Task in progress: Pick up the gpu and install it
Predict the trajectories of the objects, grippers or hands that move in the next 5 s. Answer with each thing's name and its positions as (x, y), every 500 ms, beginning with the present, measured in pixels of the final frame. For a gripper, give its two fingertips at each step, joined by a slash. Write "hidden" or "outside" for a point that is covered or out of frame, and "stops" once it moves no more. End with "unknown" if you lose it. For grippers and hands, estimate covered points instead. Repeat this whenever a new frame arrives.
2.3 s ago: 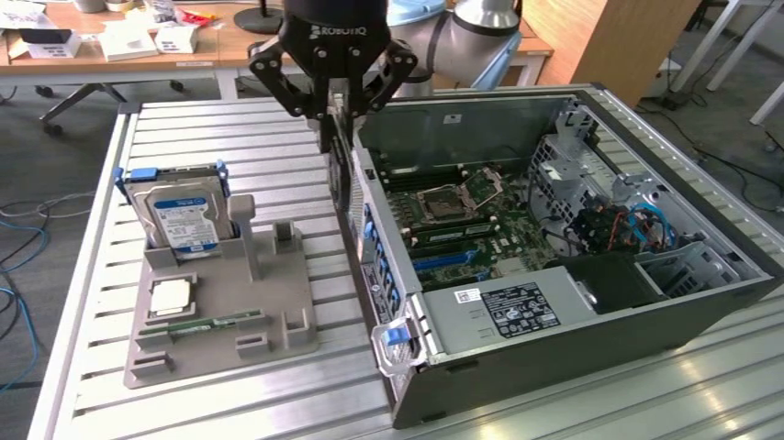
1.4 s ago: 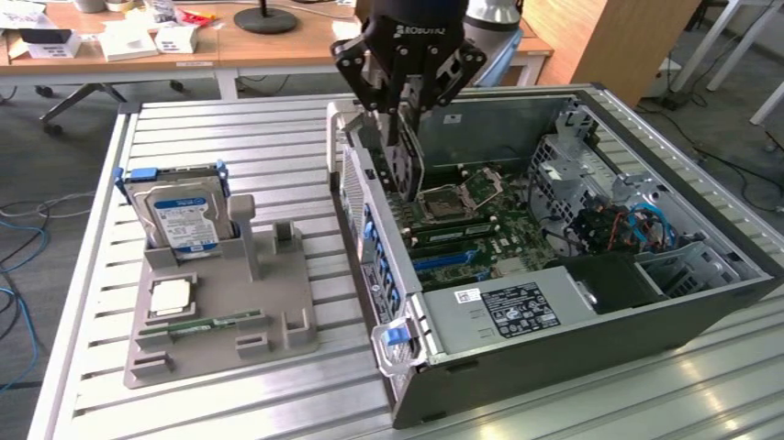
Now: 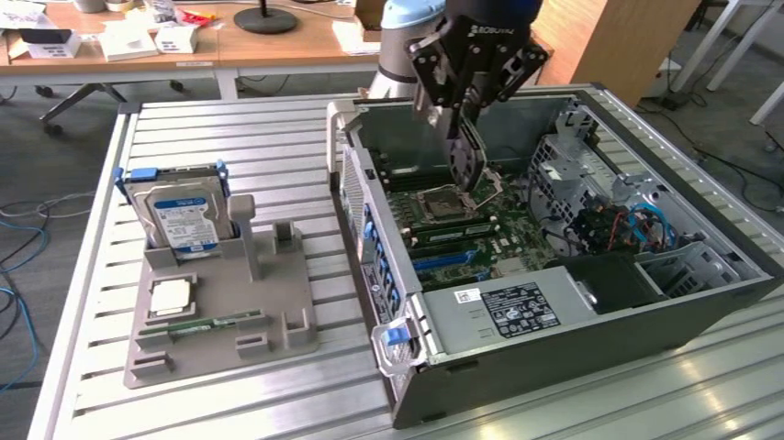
graphics card with black fan: (459, 142) (478, 139) (495, 136) (512, 133) (528, 131) (544, 128) (560, 126) (572, 124) (581, 122) stops
gripper: (461, 133)/(446, 134) (480, 130)/(466, 132) (498, 128)/(485, 130) (516, 127)/(503, 128) (534, 125)/(521, 126) (551, 123)/(539, 124) (568, 122)/(555, 123) (583, 120)/(572, 121) (591, 119)/(579, 120) stops

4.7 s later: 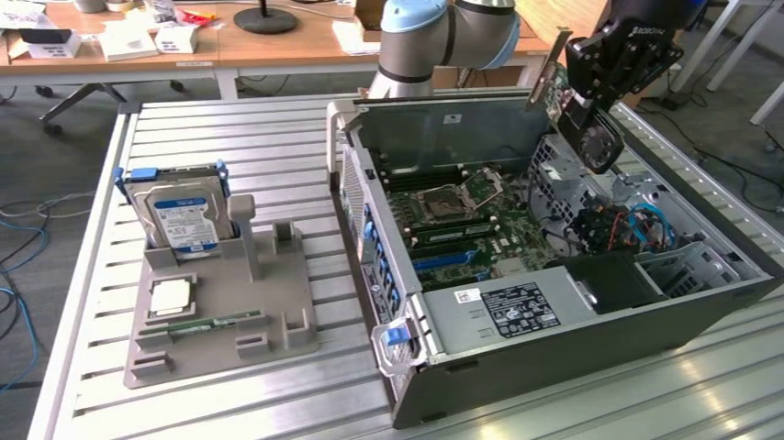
graphics card with black fan: (581, 122) (581, 122) (580, 122) (579, 122) (578, 122) (575, 122) (573, 122) (570, 122) stops

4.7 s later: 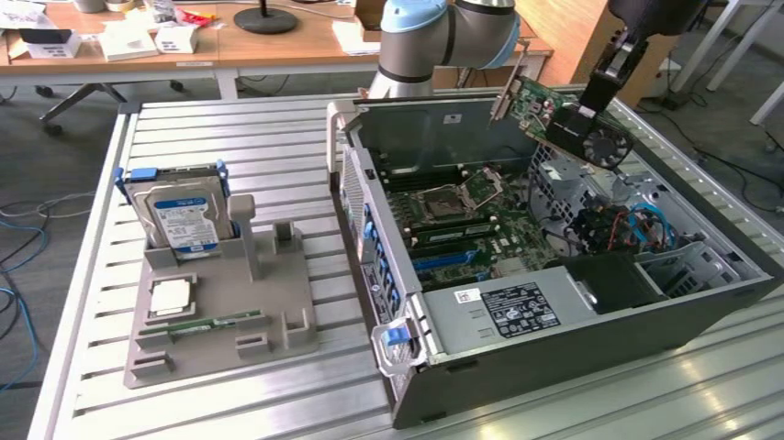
graphics card with black fan: (566, 123) (564, 125) (562, 126) (560, 127) (558, 129) (557, 131) (556, 133) (555, 136) stops

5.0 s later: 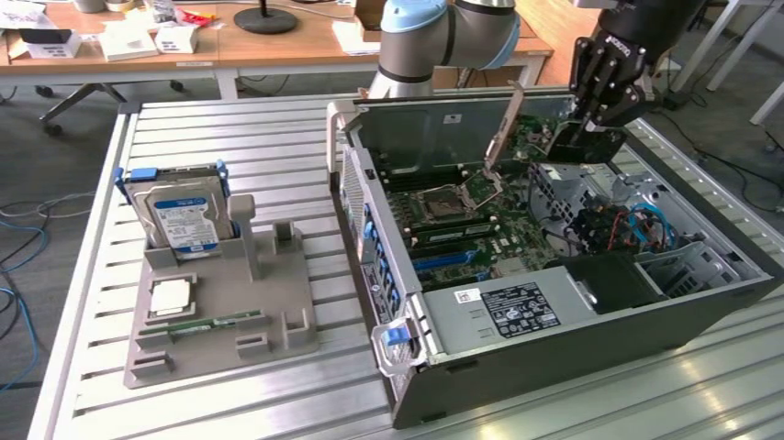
graphics card with black fan: (556, 139) (557, 140) (558, 141) (559, 143) (551, 145) (543, 146) (535, 148) (530, 152) (524, 155) (519, 159) (513, 163)
gripper: (573, 134)/(579, 142) (574, 134)/(580, 143) (574, 135)/(580, 143) (573, 135)/(581, 144) (571, 136)/(578, 144) (560, 138)/(567, 147) (551, 140)/(557, 149) (545, 142)/(552, 151) (540, 144)/(546, 153) (534, 149)/(541, 158) (528, 155)/(534, 164)

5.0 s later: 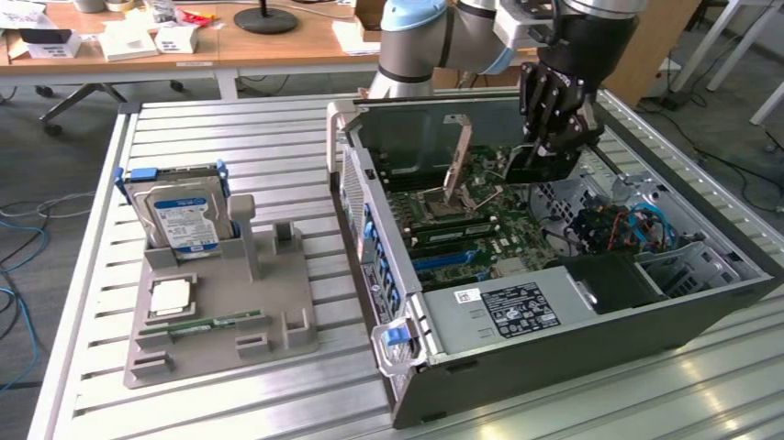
graphics card with black fan: (513, 163) (511, 165) (511, 166) (509, 167) (506, 171) (503, 174) (502, 177) (500, 180) (498, 182) (494, 187) (492, 191)
gripper: (528, 155)/(534, 164) (526, 158)/(532, 167) (526, 158)/(532, 168) (525, 159)/(531, 168) (523, 163)/(528, 172) (520, 169)/(526, 178) (518, 172)/(524, 181) (518, 172)/(524, 181) (516, 174)/(522, 183) (512, 179)/(517, 188) (509, 183)/(514, 192)

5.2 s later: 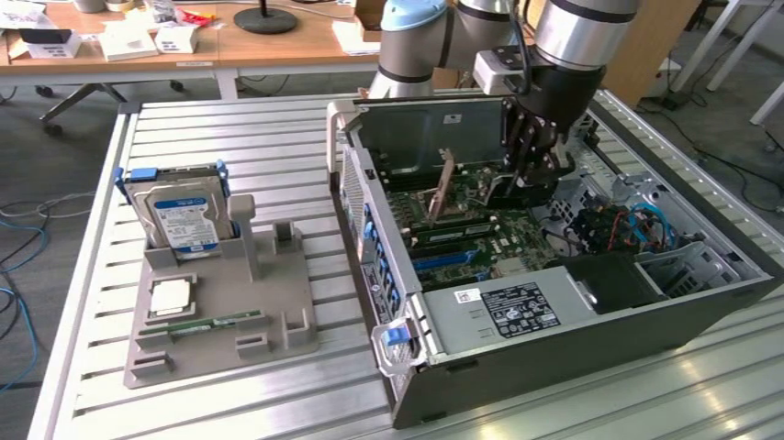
graphics card with black fan: (491, 193) (491, 194) (490, 195) (489, 199) (487, 204) (485, 208) (484, 210) (483, 212) (476, 214) stops
gripper: (508, 184)/(514, 193) (508, 185)/(514, 194) (508, 185)/(513, 194) (506, 189)/(512, 198) (504, 194)/(510, 203) (502, 199)/(508, 207) (500, 202)/(506, 211) (500, 202)/(506, 211) (493, 203)/(499, 213) stops

